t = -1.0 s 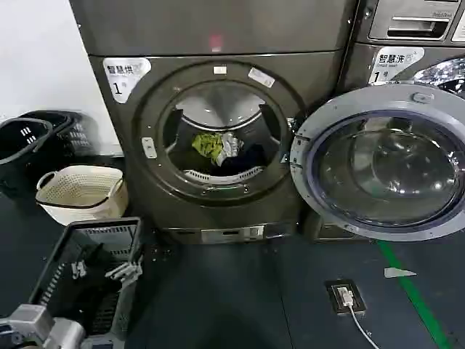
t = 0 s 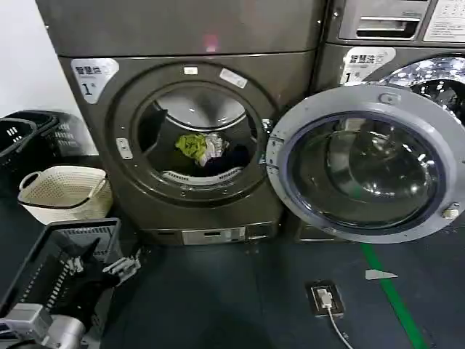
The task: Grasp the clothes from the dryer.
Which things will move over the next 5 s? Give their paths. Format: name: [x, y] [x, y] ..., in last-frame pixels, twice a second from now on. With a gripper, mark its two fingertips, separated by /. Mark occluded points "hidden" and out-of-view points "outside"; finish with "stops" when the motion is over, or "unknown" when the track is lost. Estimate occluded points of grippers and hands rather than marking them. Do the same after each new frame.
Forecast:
dark navy garment: [227, 161] [212, 161] [200, 161] [200, 164] [202, 170] [201, 177] [200, 188] [198, 196] stops
robot's left gripper: [100, 235]/[134, 233] [98, 235]/[132, 232] [98, 234]/[132, 232] [100, 231]/[134, 229] [102, 230]/[135, 228] [103, 230]/[136, 228] [102, 230]/[135, 228] [107, 225]/[140, 224] [116, 192]/[145, 191] [141, 163]/[165, 162] [161, 144]/[182, 143]

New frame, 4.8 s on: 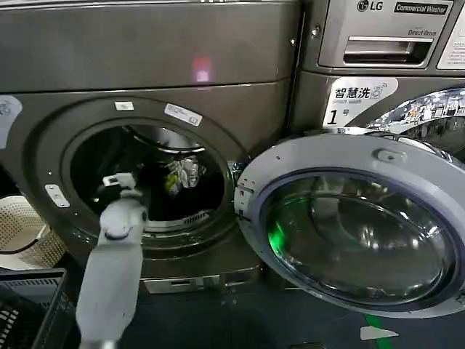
dark navy garment: [198, 196] [198, 196] [198, 196] [198, 196] [198, 196] [198, 196] [198, 196] [198, 196] [200, 193] [200, 186] [192, 170]
robot's left gripper: [156, 150]/[178, 149] [169, 138]/[189, 137] [175, 131]/[194, 132] [199, 142]/[214, 152] [205, 177]/[211, 194] [197, 193]/[199, 211] [192, 203]/[192, 221] [191, 215]/[191, 215] [196, 210]/[196, 210] [219, 181]/[219, 181] [216, 141]/[216, 141]

